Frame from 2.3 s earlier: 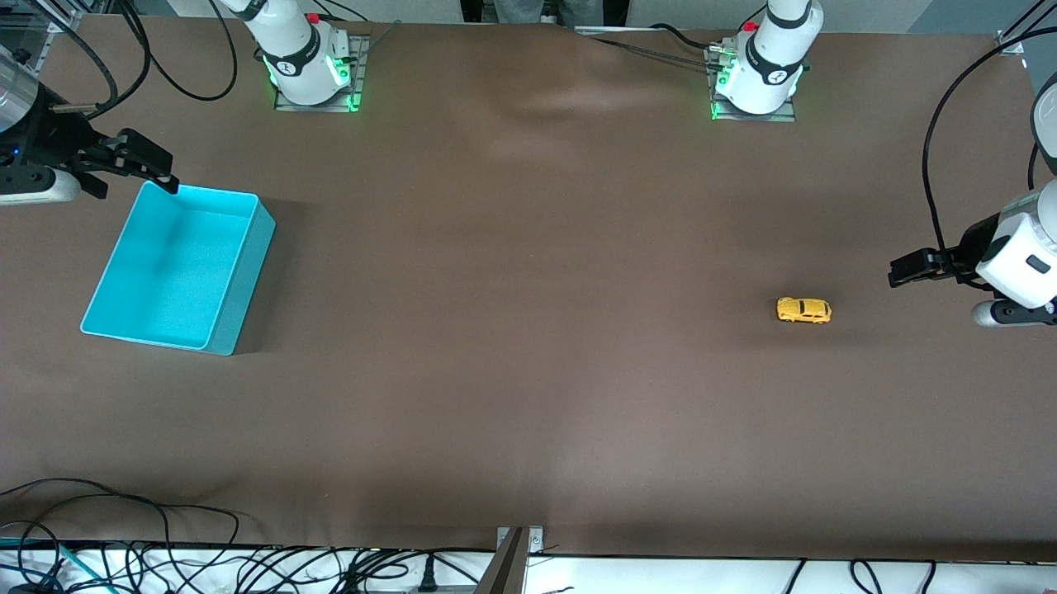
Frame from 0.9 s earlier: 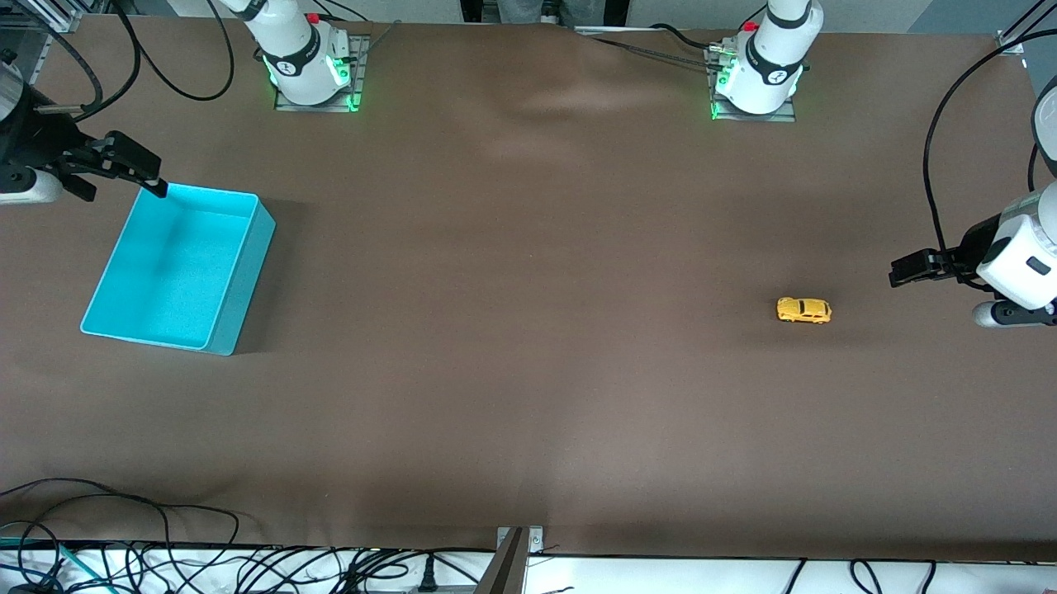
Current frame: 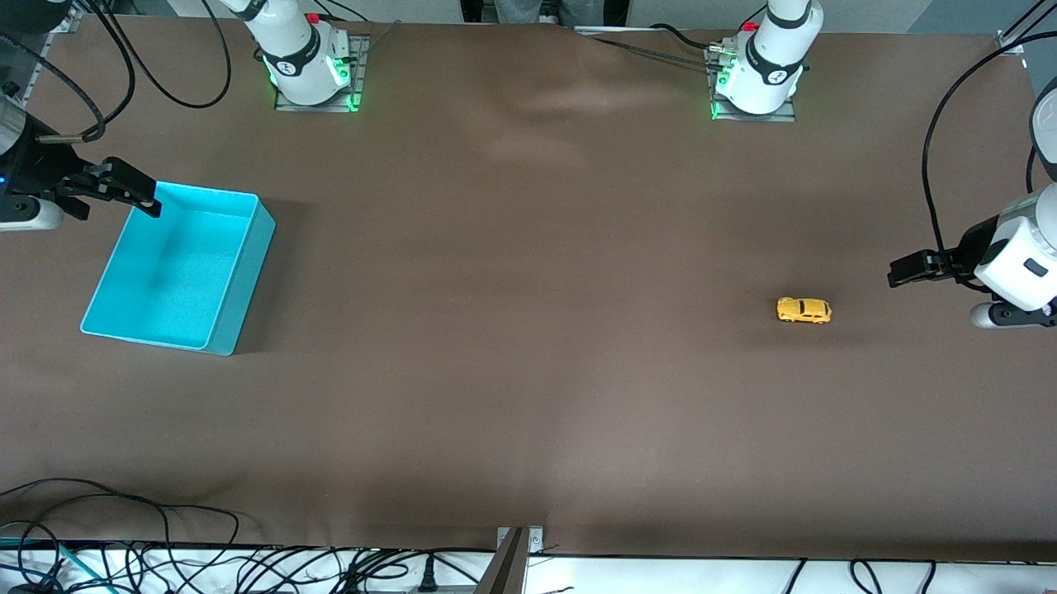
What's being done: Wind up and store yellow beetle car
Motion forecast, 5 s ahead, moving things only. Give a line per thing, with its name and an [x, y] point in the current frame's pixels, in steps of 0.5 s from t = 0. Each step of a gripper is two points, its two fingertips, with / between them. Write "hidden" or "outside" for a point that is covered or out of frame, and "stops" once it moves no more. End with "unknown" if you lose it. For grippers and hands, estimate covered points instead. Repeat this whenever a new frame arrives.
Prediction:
yellow toy beetle car: [804, 310] [804, 310] [804, 310] [804, 310] [804, 310] [804, 310] [804, 310] [804, 310] [801, 312] [785, 318] [725, 304]
robot's left gripper: [893, 280]/[953, 276] [894, 280]/[954, 276] [893, 298]/[934, 262] [876, 334]/[886, 283] [847, 341]/[849, 295] [825, 338]/[820, 295] [814, 331]/[808, 290] [813, 327]/[807, 287] [810, 319]/[806, 300] [795, 328]/[792, 308] [727, 313]/[723, 293]

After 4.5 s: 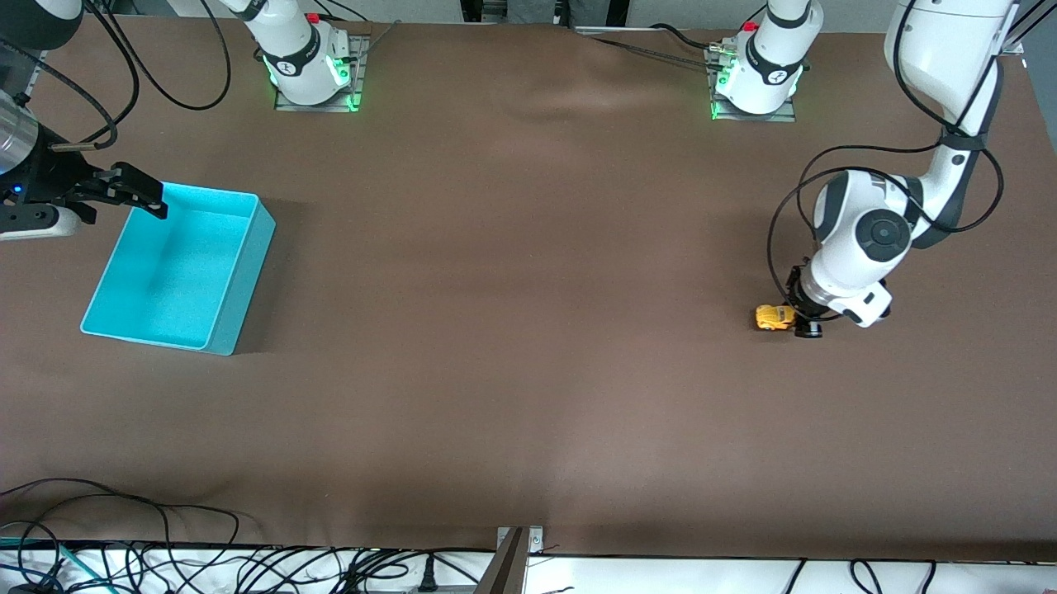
yellow toy beetle car: [781, 318] [719, 302] [714, 300] [749, 307] [794, 312] [820, 314] [829, 315] [830, 315] [835, 318] stops
robot's left gripper: [792, 328]/[788, 308] [723, 312]/[719, 292] [718, 308]/[715, 288] [754, 316]/[750, 296] [804, 321]/[800, 302] [833, 323]/[830, 304] [838, 324]/[835, 305] [838, 324]/[835, 305] [845, 328]/[841, 309] [849, 332]/[844, 311] [860, 342]/[851, 308]

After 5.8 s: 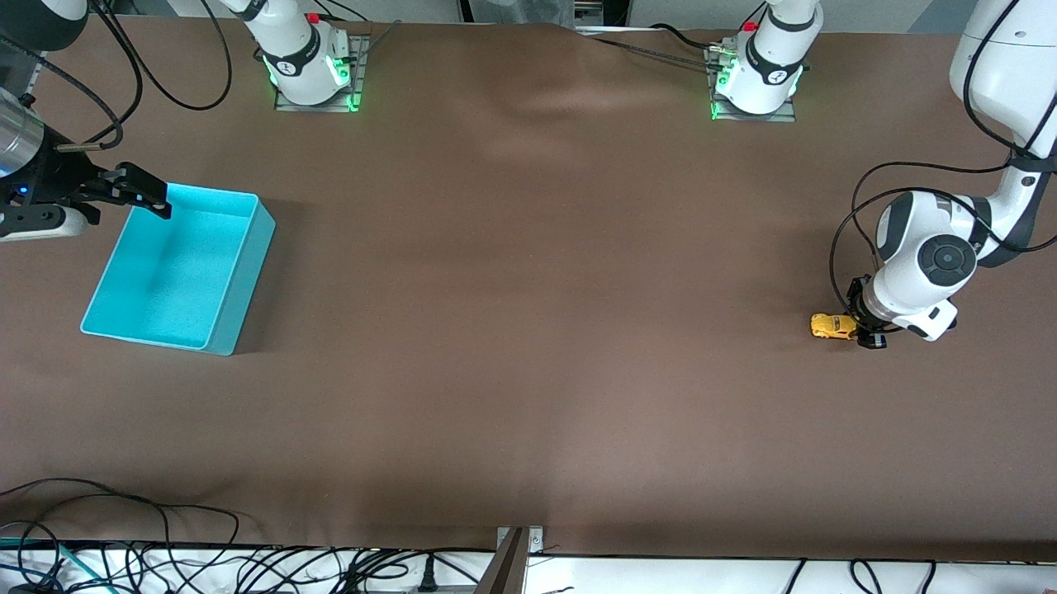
yellow toy beetle car: [836, 327] [839, 327] [850, 325] [862, 322] [874, 320] [886, 317] [898, 315] [915, 317] [912, 327] [884, 337] [836, 342]
robot's left gripper: [852, 335]/[848, 316] [855, 334]/[851, 316] [866, 333]/[861, 314] [878, 330]/[874, 312] [892, 330]/[887, 312] [902, 329]/[898, 310] [916, 324]/[913, 306] [938, 324]/[934, 306] [935, 334]/[931, 316] [904, 345]/[900, 326] [855, 353]/[850, 334]

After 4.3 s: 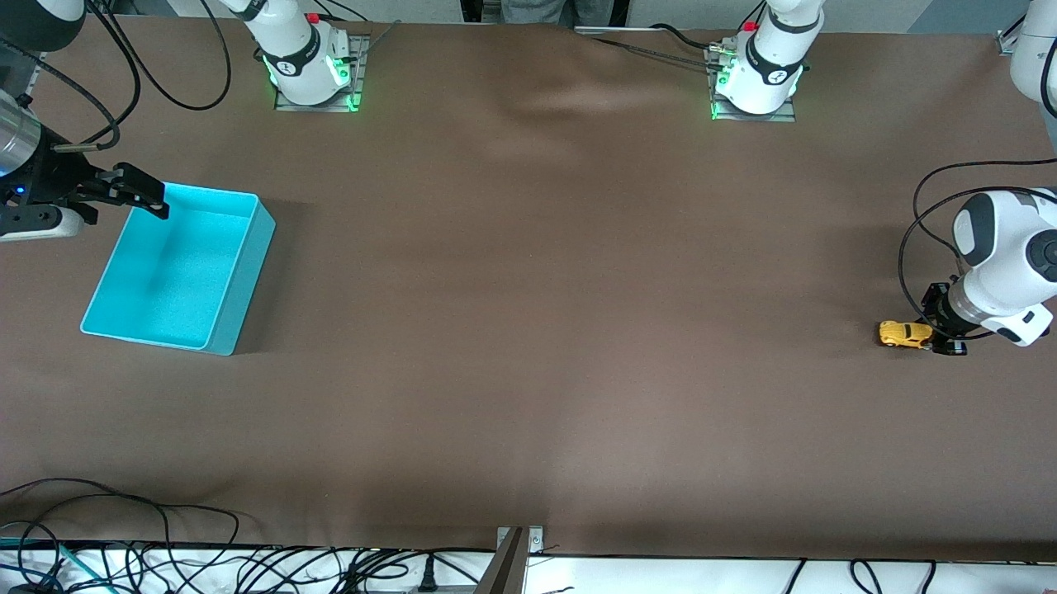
yellow toy beetle car: [903, 335] [861, 340] [809, 345] [768, 344] [762, 342] [787, 342] [810, 342] [824, 342] [837, 342] stops
robot's left gripper: [924, 343]/[920, 324] [880, 350]/[876, 331] [826, 353]/[821, 334] [779, 352]/[774, 333] [777, 348]/[772, 330] [800, 349]/[796, 330] [832, 350]/[828, 331] [853, 351]/[849, 332] stops

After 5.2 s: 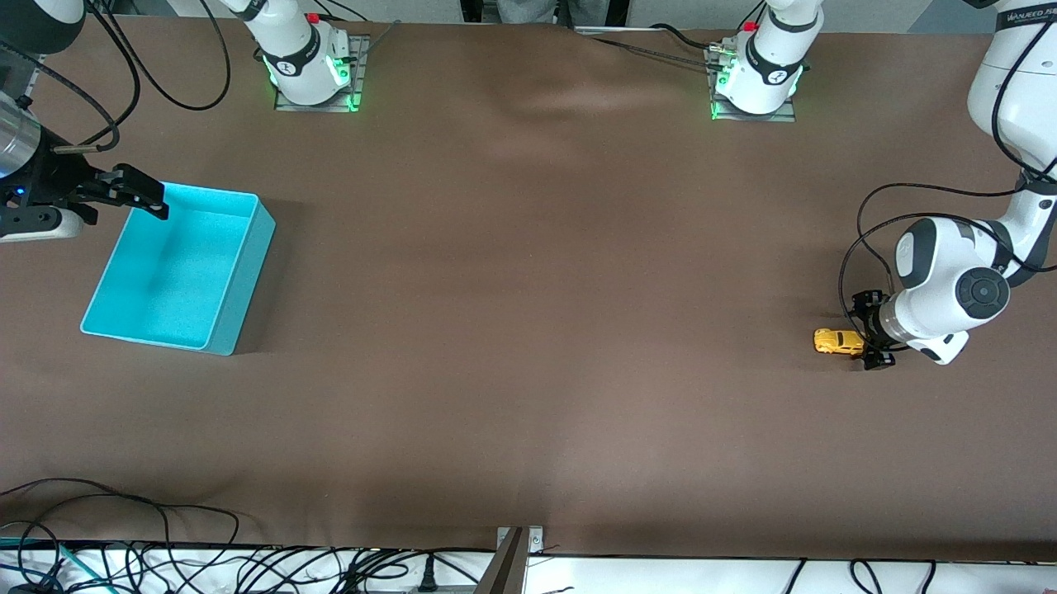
yellow toy beetle car: [839, 342] [744, 337] [582, 334] [387, 334] [269, 338] stops
robot's left gripper: [856, 356]/[849, 319] [855, 357]/[848, 316] [870, 374]/[861, 331] [934, 403]/[919, 355] [946, 403]/[947, 355] [959, 398]/[980, 355] [960, 362]/[1000, 326] [964, 287]/[1027, 268] [951, 279]/[1018, 266] [947, 278]/[1014, 266] [932, 268]/[1002, 259]
robot's right gripper: [98, 217]/[162, 213] [98, 218]/[162, 213] [99, 218]/[163, 213] [98, 218]/[162, 213] [86, 222]/[154, 217] [117, 240]/[181, 233] [133, 253]/[195, 242] [158, 281]/[206, 253] [206, 325]/[237, 284] [236, 349]/[256, 308] [252, 348]/[271, 308]

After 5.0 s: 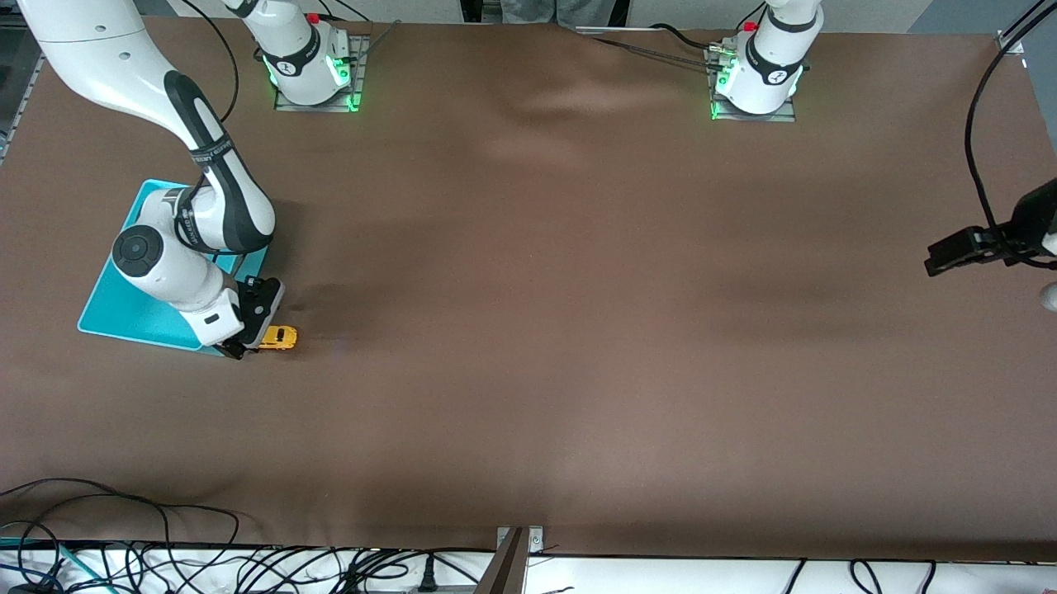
yellow toy beetle car: [269, 338] [270, 337] [271, 337] [251, 313] [223, 270] [181, 235] [162, 228] [172, 228] [183, 229] [189, 231] [192, 235]
robot's left gripper: [931, 267]/[1001, 258] [919, 249]/[992, 239] [913, 238]/[986, 228] stops
robot's right gripper: [252, 348]/[271, 308] [262, 355]/[277, 316] [271, 346]/[277, 325] [249, 323]/[255, 301] [221, 276]/[224, 252] [176, 245]/[173, 221] [166, 242]/[161, 221] [181, 235]/[175, 215] [189, 235]/[184, 218] [193, 240]/[188, 217] [192, 246]/[185, 211]

